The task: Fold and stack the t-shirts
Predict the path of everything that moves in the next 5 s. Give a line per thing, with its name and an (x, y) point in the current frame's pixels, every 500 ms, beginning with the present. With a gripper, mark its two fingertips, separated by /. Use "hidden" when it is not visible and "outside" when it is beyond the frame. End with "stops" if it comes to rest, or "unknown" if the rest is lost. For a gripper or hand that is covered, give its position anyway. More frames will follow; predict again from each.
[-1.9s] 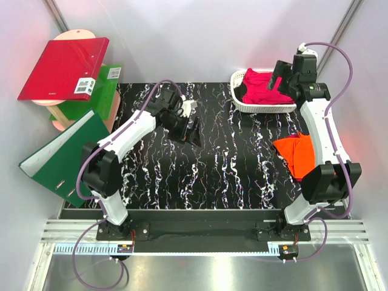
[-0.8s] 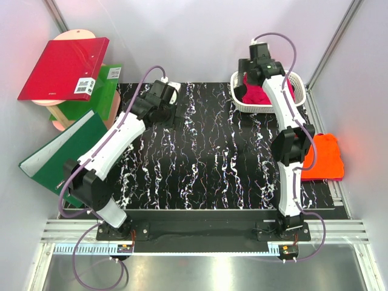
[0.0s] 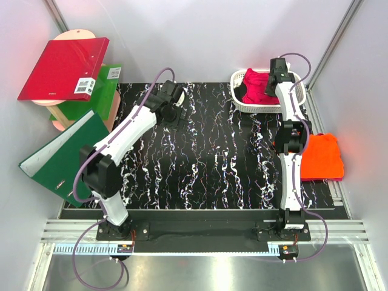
crimson t-shirt: (267, 89) (267, 89) (246, 71) (204, 139) (184, 150) (198, 155) (207, 158) (207, 158) (208, 156) (212, 152) (215, 149)
robot's left gripper: (163, 125)/(183, 131) (163, 124)/(184, 130) (153, 121)/(175, 125) (121, 108)/(146, 106) (117, 109)/(141, 105) (124, 114)/(148, 112) (136, 119)/(159, 120) (145, 126)/(166, 128) stops
robot's right gripper: (271, 96)/(271, 96) (275, 82)/(275, 82) (263, 49)/(263, 49) (191, 105)/(191, 105) (217, 131)/(217, 131) (217, 119)/(238, 120) (203, 147)/(221, 149) (207, 155)/(221, 156) (216, 155)/(216, 155) (241, 124)/(241, 124) (233, 126)/(254, 123)

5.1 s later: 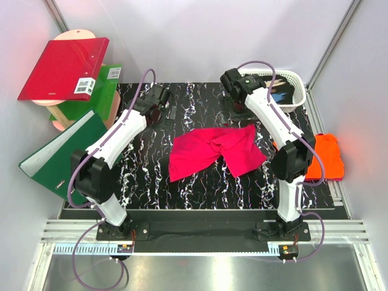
crimson t-shirt: (215, 149) (215, 149) (215, 149) (215, 149) (214, 149) (214, 149) (219, 146) (218, 124) (218, 123) (225, 146) (221, 151)
robot's left gripper: (146, 127)/(167, 130) (145, 129)/(167, 131) (145, 132)/(166, 134) (145, 131)/(166, 134) (152, 138)/(172, 141) (162, 138)/(181, 140) (180, 140)/(186, 140) (170, 119)/(170, 119) (146, 107)/(146, 107) (134, 118)/(157, 115) (141, 125)/(162, 123)
robot's right gripper: (229, 126)/(250, 124) (221, 151)/(239, 150) (219, 151)/(230, 151) (223, 148)/(223, 148) (233, 140)/(233, 140) (259, 138)/(259, 138) (278, 138)/(278, 138) (282, 126)/(282, 126) (285, 122)/(285, 122) (281, 117)/(281, 117) (263, 127)/(263, 127)

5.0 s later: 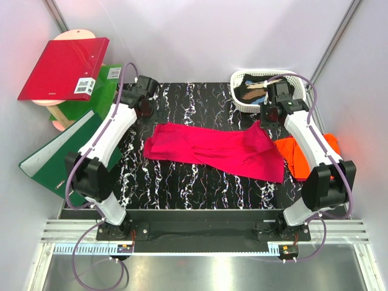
crimson t-shirt: (221, 151) (221, 151) (220, 150) (212, 146) (203, 155) (198, 159) stops
robot's left gripper: (141, 125)/(163, 124) (154, 142)/(167, 142) (159, 140)/(159, 140) (149, 142)/(149, 142) (129, 192)/(148, 190) (145, 162)/(155, 161) (145, 159)/(160, 157) (134, 163)/(149, 158) (146, 161)/(146, 161) (139, 163)/(149, 160) (143, 161)/(144, 161)
robot's right gripper: (263, 127)/(263, 127) (261, 127)/(261, 127) (261, 127)/(261, 127) (260, 128)/(260, 128) (259, 135)/(259, 135) (258, 134)/(258, 134) (258, 133)/(258, 133) (256, 135)/(256, 135) stops

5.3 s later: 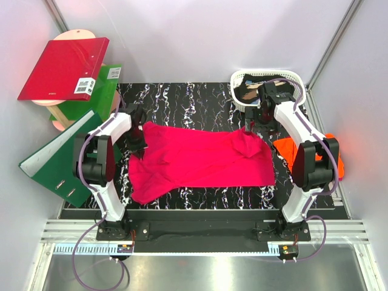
crimson t-shirt: (197, 159) (197, 159) (197, 159) (197, 159) (197, 159) (195, 142) (193, 140) (192, 145) stops
robot's left gripper: (141, 159)/(141, 159) (139, 154)/(139, 154) (138, 154)/(138, 154) (138, 154)/(138, 154) (138, 154)/(138, 154) (131, 105)/(131, 105) (131, 106)/(131, 106) (134, 120)/(134, 120) (135, 123)/(135, 123) stops
robot's right gripper: (249, 134)/(268, 134) (250, 127)/(270, 130) (247, 157)/(265, 162) (249, 153)/(261, 157) (255, 146)/(255, 146) (264, 100)/(264, 100) (252, 111)/(272, 115) (253, 134)/(270, 141) (249, 134)/(258, 146) (251, 140)/(251, 140) (252, 130)/(262, 141)

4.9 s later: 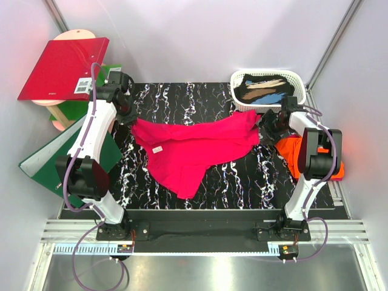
crimson t-shirt: (191, 148) (191, 148) (192, 148) (191, 141) (160, 146) (119, 167) (128, 167) (158, 155) (176, 144) (174, 147) (172, 150)
robot's left gripper: (135, 124)/(135, 124) (135, 126)/(135, 126) (134, 126)/(134, 126) (130, 108)/(130, 108) (92, 109)/(92, 109) (64, 128)/(64, 128) (111, 124)/(111, 124) (183, 99)/(183, 99) (152, 77)/(153, 77) (114, 95)/(114, 95) (110, 105)/(110, 105)
robot's right gripper: (251, 130)/(261, 142) (252, 127)/(261, 137) (256, 130)/(256, 130) (271, 86)/(271, 86) (295, 91)/(295, 91) (307, 133)/(307, 133) (243, 153)/(254, 160) (215, 147)/(225, 153) (200, 150)/(211, 157) (196, 152)/(206, 160) (205, 165)/(219, 172)

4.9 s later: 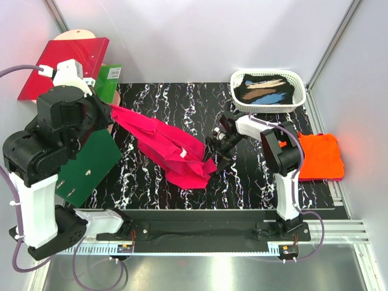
crimson t-shirt: (172, 150) (172, 149) (172, 149) (181, 141) (178, 140) (182, 138) (182, 138) (178, 141) (173, 144) (169, 147) (168, 148)
robot's left gripper: (109, 106)/(109, 106) (117, 103)/(117, 103) (114, 102)/(114, 102) (112, 102)/(112, 102) (104, 101)/(104, 101) (102, 108)/(102, 107) (103, 107)/(104, 107) (108, 112)/(108, 112) (107, 119)/(107, 119) (107, 119)/(107, 119) (111, 118)/(111, 118)
robot's right gripper: (203, 165)/(217, 173) (209, 164)/(223, 170) (208, 163)/(209, 163) (216, 151)/(216, 151) (215, 142)/(228, 143) (229, 144)/(247, 148) (229, 111)/(241, 119) (226, 113)/(235, 122) (203, 141)/(215, 149) (204, 141)/(215, 149) (206, 141)/(206, 141)

